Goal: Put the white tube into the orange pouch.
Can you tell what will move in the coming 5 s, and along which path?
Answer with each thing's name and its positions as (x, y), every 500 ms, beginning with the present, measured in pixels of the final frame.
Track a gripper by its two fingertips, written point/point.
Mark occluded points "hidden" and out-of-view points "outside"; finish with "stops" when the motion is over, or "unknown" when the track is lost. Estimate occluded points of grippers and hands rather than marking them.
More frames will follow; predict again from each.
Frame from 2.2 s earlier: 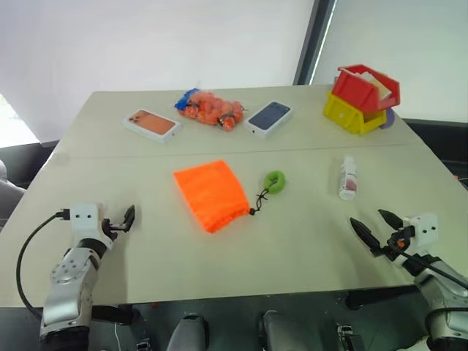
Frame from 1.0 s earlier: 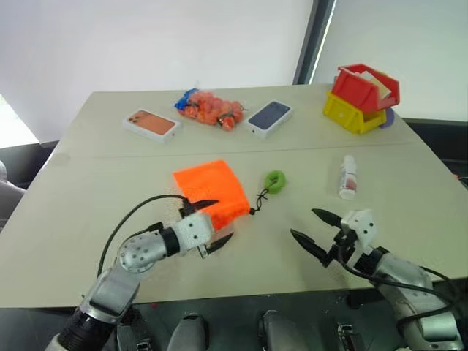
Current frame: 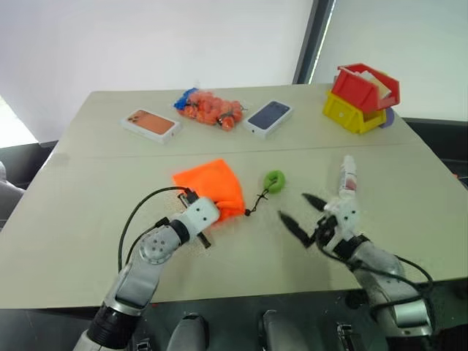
white tube: (348, 178) (348, 178) (348, 176) (324, 196) (273, 222) (245, 207) (230, 189) (228, 200) (224, 209) (223, 211) (222, 213)
left gripper: (216, 200)/(223, 210) (216, 198)/(221, 203) (216, 196)/(220, 200) (215, 195)/(219, 199) (216, 195)/(221, 197) (223, 198)/(227, 201) (232, 205)/(235, 208) (219, 204)/(223, 208) (206, 201)/(211, 205) (209, 206)/(212, 209) (212, 211)/(214, 214)
right gripper: (278, 211)/(302, 194) (320, 185)/(347, 180) (336, 182)/(357, 180) (318, 204)/(332, 199) (272, 233)/(284, 223) (246, 218)/(258, 206) (234, 200)/(243, 184) (236, 217)/(250, 195) (244, 232)/(257, 212) (235, 234)/(244, 223) (227, 236)/(230, 233)

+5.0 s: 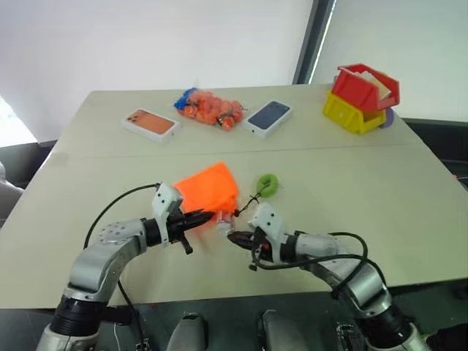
orange drawstring pouch: (207, 192) (205, 193) (204, 196) (203, 198) (203, 199) (203, 200) (203, 199) (205, 198) (207, 201) stops
white tube: (222, 213) (221, 212) hidden hidden hidden (214, 203) (214, 202) (215, 201) (216, 203) hidden hidden
green ring: (267, 185) (265, 186) (263, 187) (262, 189) (262, 190) (260, 190) (259, 186) (269, 172) (269, 171) (271, 168) (266, 169)
left gripper: (212, 211)/(214, 214) (211, 215)/(213, 218) (204, 223)/(206, 226) (199, 223)/(204, 230) (195, 209)/(203, 223) (191, 201)/(200, 214) (192, 199)/(201, 212) (195, 190)/(204, 203) (213, 188)/(219, 212) (240, 198)/(241, 222) (243, 210)/(242, 228)
right gripper: (227, 236)/(230, 233) (223, 233)/(226, 230) (234, 225)/(236, 222) (249, 209)/(253, 204) (261, 191)/(270, 184) (261, 190)/(268, 186) (262, 187)/(266, 184) (273, 173)/(276, 170) (274, 172)/(276, 169) (276, 169)/(278, 167) (270, 170)/(273, 168)

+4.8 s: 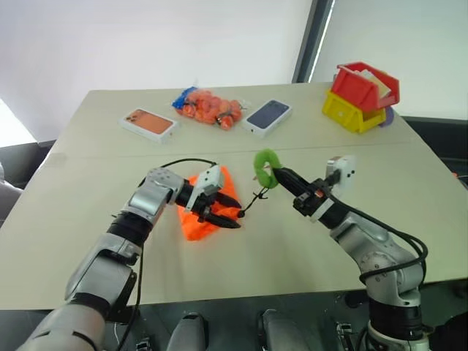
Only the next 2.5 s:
green ring: (268, 168) (263, 170) (262, 170) (279, 162) (287, 170) (281, 183)
left gripper: (242, 207)/(241, 226) (244, 214)/(242, 230) (242, 217)/(241, 225) (227, 223)/(226, 229) (212, 207)/(214, 219) (200, 176)/(208, 200)
right gripper: (272, 170)/(275, 167) (268, 171)/(271, 169) (267, 172)/(270, 170) (284, 163)/(287, 160) (293, 167)/(302, 162) (290, 181)/(309, 173)

